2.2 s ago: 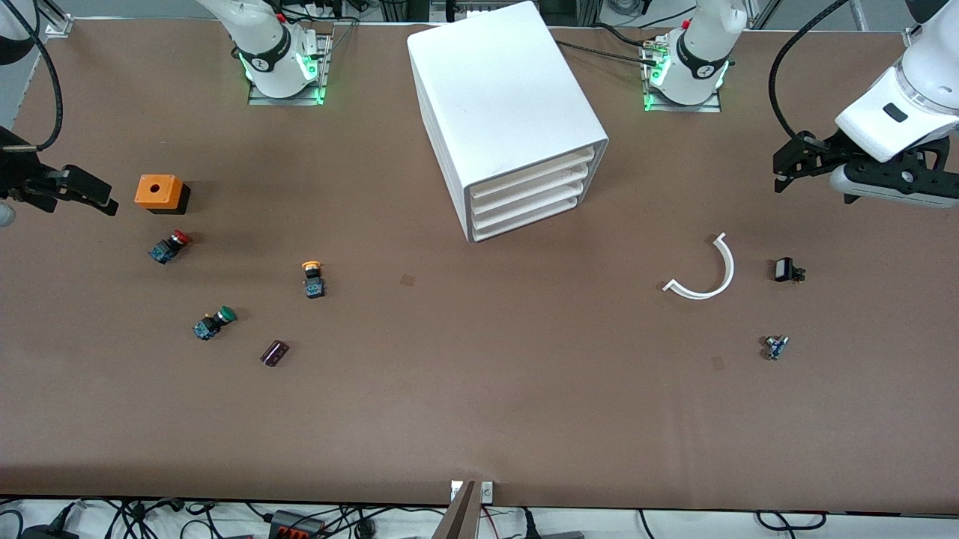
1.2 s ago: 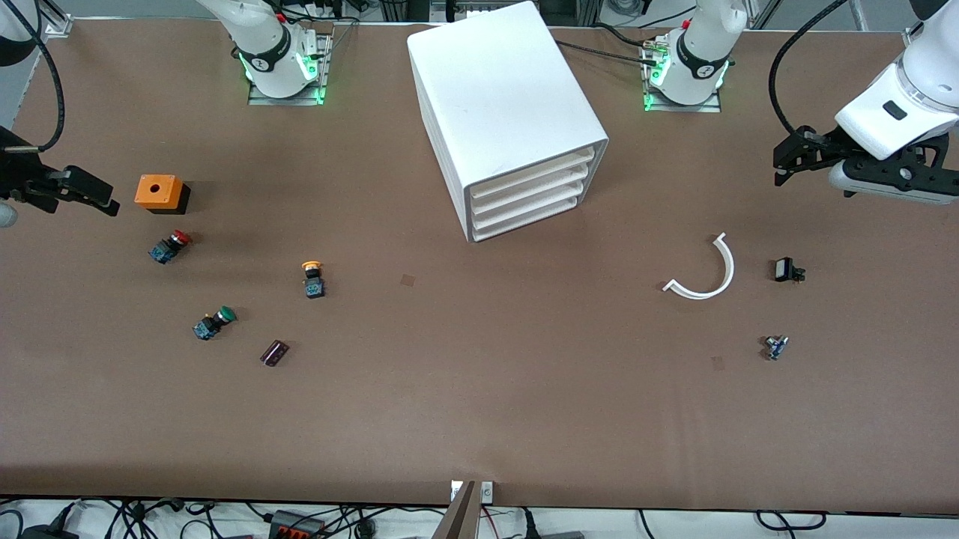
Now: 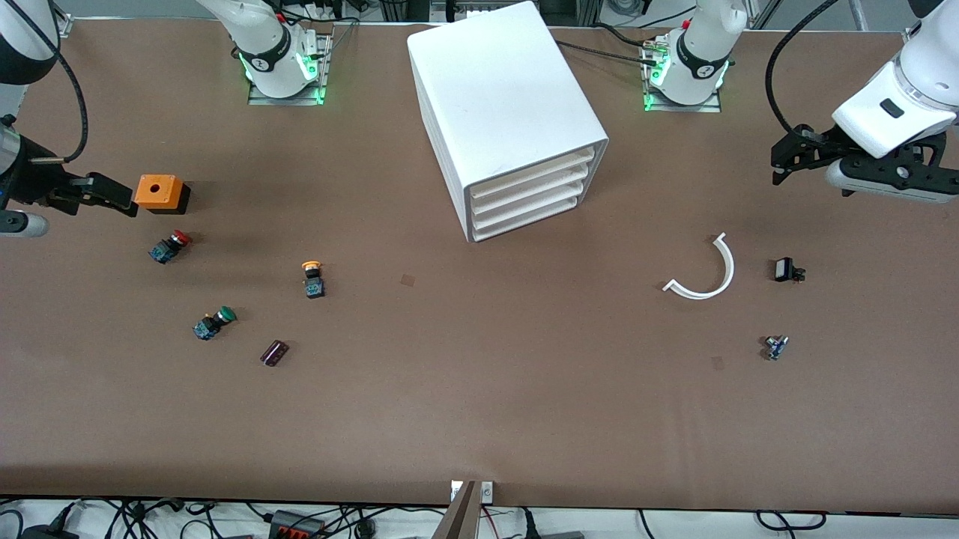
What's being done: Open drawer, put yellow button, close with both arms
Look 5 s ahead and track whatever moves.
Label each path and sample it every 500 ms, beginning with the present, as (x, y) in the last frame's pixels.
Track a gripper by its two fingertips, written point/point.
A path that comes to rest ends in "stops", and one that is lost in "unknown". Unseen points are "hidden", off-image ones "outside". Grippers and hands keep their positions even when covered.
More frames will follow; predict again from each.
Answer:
yellow push button: (313, 279) (313, 279) (313, 279) (313, 279) (313, 279) (313, 279) (313, 279) (313, 284) (312, 295) (322, 299) (395, 268)
white cabinet drawer: (512, 120) (512, 120) (512, 120) (512, 120) (512, 120) (512, 120) (512, 120) (518, 134) (529, 159) (538, 181) (538, 181)
robot's left gripper: (775, 181)/(838, 192) (739, 138)/(794, 153) (669, 156)/(707, 178) (608, 195)/(630, 215) (579, 189)/(589, 211) (560, 172)/(566, 194) (552, 162)/(554, 178) (551, 170)/(551, 174) (568, 217)/(568, 221) (581, 230)/(583, 245) (628, 228)/(653, 246)
robot's right gripper: (78, 209)/(132, 211) (119, 223)/(173, 221) (199, 272)/(247, 265) (253, 289)/(295, 282) (283, 294)/(323, 286) (286, 290)/(325, 283) (288, 286)/(327, 278) (300, 283)/(324, 278) (303, 290)/(321, 286) (303, 315)/(324, 310) (363, 286)/(386, 277)

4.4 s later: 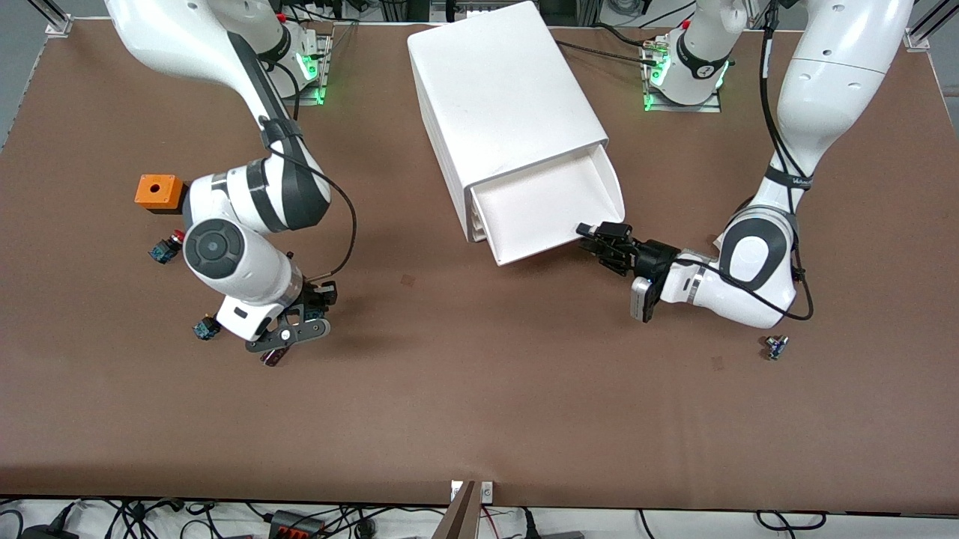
yellow push button: (312, 304) (384, 273) (457, 241) (512, 222) (534, 219) (537, 214) stops
robot's left gripper: (577, 229)/(579, 241) (620, 228)/(641, 247) (672, 233)/(711, 248) (703, 258)/(748, 271) (715, 267)/(762, 272) (713, 269)/(759, 272) (715, 271)/(762, 274) (709, 274)/(755, 278) (678, 289)/(722, 287) (582, 285)/(625, 277) (548, 260)/(591, 252)
robot's right gripper: (302, 312)/(322, 307) (352, 293)/(374, 284) (442, 243)/(466, 235) (507, 230)/(529, 222) (523, 223)/(544, 216) (525, 223)/(545, 215) (522, 216)/(542, 208) (516, 216)/(554, 202) (465, 243)/(516, 231) (315, 292)/(371, 289) (170, 302)/(228, 309)

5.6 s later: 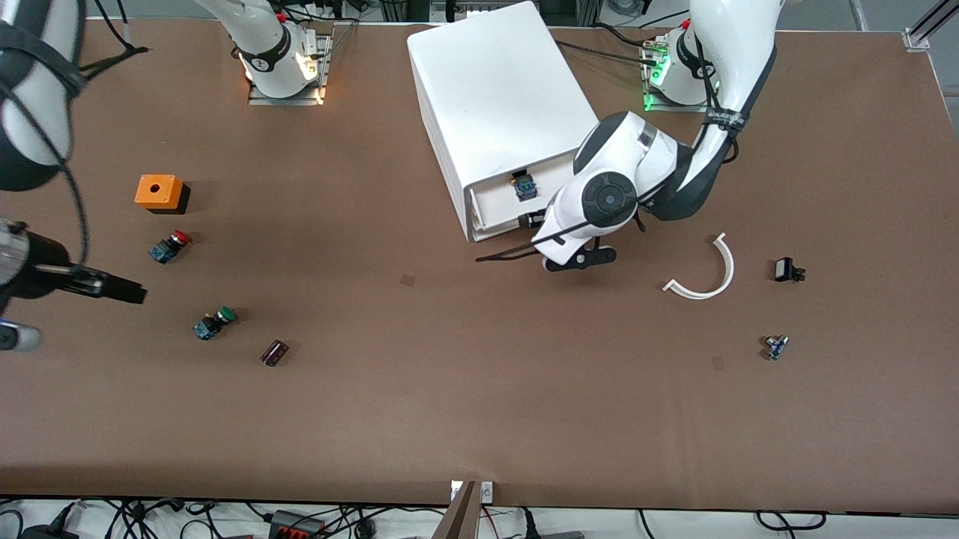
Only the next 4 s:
white cabinet drawer: (524, 150) (515, 126) stops
robot's left gripper: (531, 221)/(573, 214) (522, 197)/(564, 190) (520, 191)/(561, 183) (540, 210)/(583, 202) (630, 248)/(680, 247) (757, 250)/(818, 255) (809, 205)/(873, 213) (801, 203)/(864, 212) (800, 203)/(863, 212)
robot's right gripper: (85, 283)/(141, 296) (25, 242)/(81, 253) (29, 238)/(87, 246) (29, 227)/(87, 233) (46, 201)/(102, 207) stops

